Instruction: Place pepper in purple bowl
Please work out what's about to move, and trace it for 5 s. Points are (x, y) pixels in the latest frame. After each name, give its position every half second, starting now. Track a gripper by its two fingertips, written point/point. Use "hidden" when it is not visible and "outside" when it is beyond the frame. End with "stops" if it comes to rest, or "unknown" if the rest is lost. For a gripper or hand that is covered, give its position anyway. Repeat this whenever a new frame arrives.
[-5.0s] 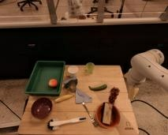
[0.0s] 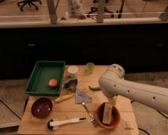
robot's right gripper: (113, 106)/(101, 89) (111, 106)/(99, 89) (110, 106)/(99, 89) (110, 107)/(99, 90) (110, 100)/(101, 83) (107, 93)/(99, 76) (107, 92)/(101, 77) (107, 95)/(101, 80) (104, 96)/(99, 86) (101, 93)/(100, 90) (101, 92)/(100, 91)

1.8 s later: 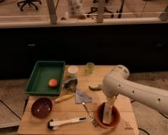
green chili pepper: (98, 88) (98, 88) (98, 88) (98, 89) (98, 89) (99, 90) (99, 90) stops
robot's right gripper: (110, 105)/(100, 87) (109, 95)/(101, 79) (106, 91)/(100, 76) (107, 93)/(102, 78) (105, 97)/(100, 83) (102, 95)/(100, 89) (101, 92)/(101, 91) (101, 91)/(101, 90) (102, 91)/(102, 90) (102, 90)/(101, 89) (102, 94)/(98, 87)

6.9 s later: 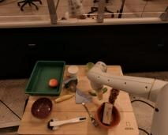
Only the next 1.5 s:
robot's right gripper: (100, 100)/(92, 86) (103, 99)/(95, 85) (101, 97)/(97, 90) (99, 94)/(99, 93)

